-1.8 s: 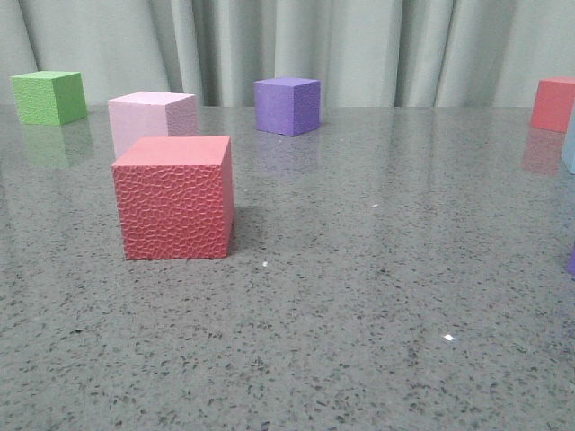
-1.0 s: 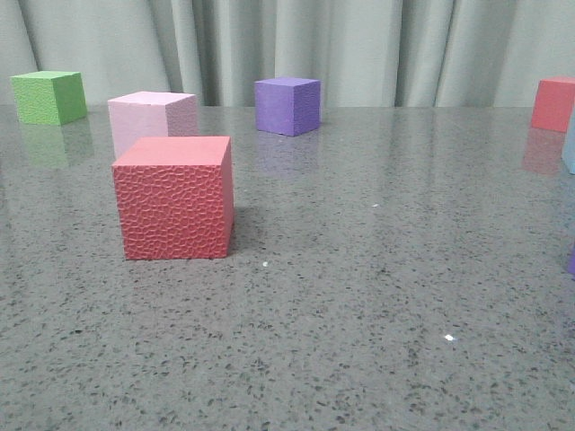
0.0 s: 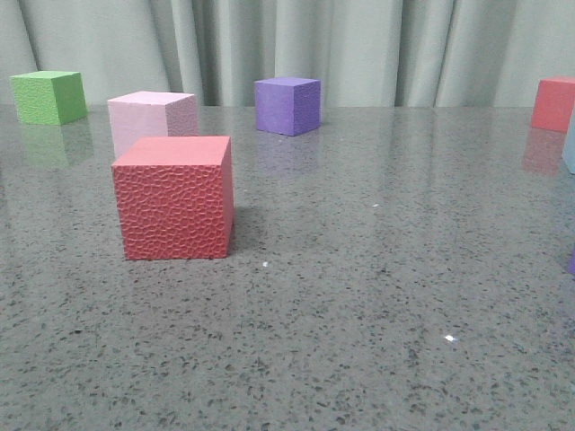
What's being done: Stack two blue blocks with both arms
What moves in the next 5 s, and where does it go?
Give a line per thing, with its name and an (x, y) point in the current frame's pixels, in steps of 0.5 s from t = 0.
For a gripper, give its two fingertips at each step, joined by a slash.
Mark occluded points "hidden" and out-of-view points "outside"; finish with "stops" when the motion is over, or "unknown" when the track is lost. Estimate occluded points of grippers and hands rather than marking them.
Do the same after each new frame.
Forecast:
light blue block: (572, 140) (572, 140) (572, 140) (572, 140) (572, 140) (572, 140) (572, 140) (572, 140) (571, 135) (563, 110) (556, 84)
robot's right gripper: outside outside outside outside outside outside outside (573, 94)/outside (560, 140)/outside (566, 143)/outside (540, 105)/outside

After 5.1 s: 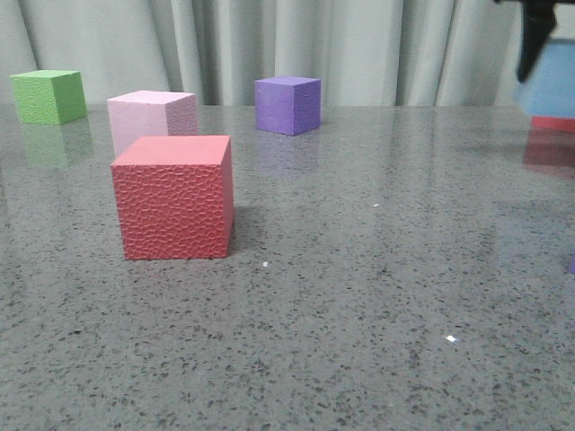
light blue block: (554, 79) (442, 52) (367, 74) (326, 108) (325, 124) (324, 133) stops
robot's right gripper: (515, 83)/outside (387, 49)/(440, 52) (290, 70)/(342, 75) (280, 122)/(330, 125) (281, 133)/(330, 135) (281, 143)/(330, 145) (276, 152)/(334, 154) (273, 128)/(333, 131) (264, 15)/(324, 20) outside outside

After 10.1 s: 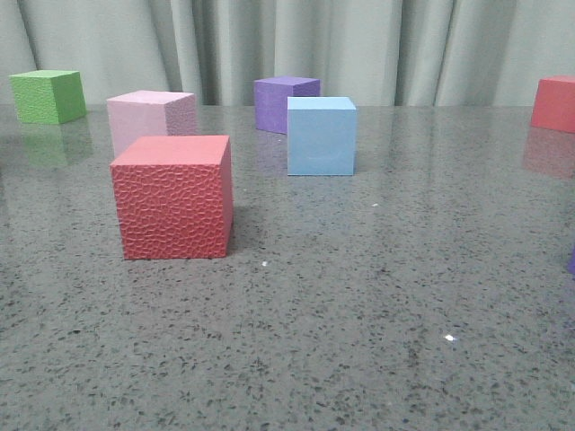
light blue block: hidden hidden hidden hidden (9, 23) (79, 10) (175, 1) (262, 2) (317, 14) (318, 24) (315, 24)
robot's left gripper: outside outside outside outside outside outside outside outside outside/(313, 13) (290, 3)/(306, 18) (291, 2)/(304, 19)

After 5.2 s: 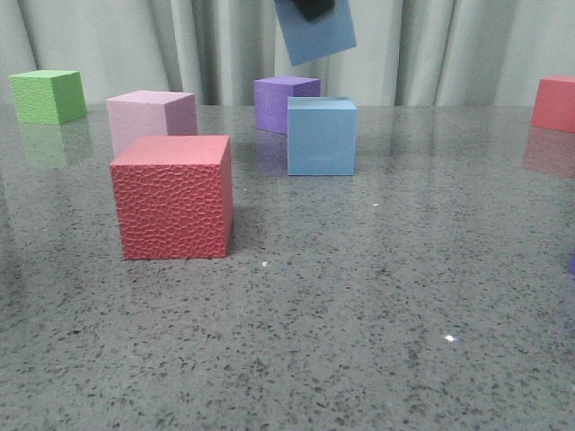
light blue block: (314, 24) (313, 37) (313, 44) (312, 54) (311, 62) (311, 64) stops
robot's left gripper: (292, 2)/(303, 20) (289, 25)/(299, 44) (293, 24)/(303, 42) (290, 47)/(300, 65) (292, 48)/(301, 66) (293, 47)/(302, 66) (291, 46)/(303, 71) (291, 26)/(306, 55) outside outside outside

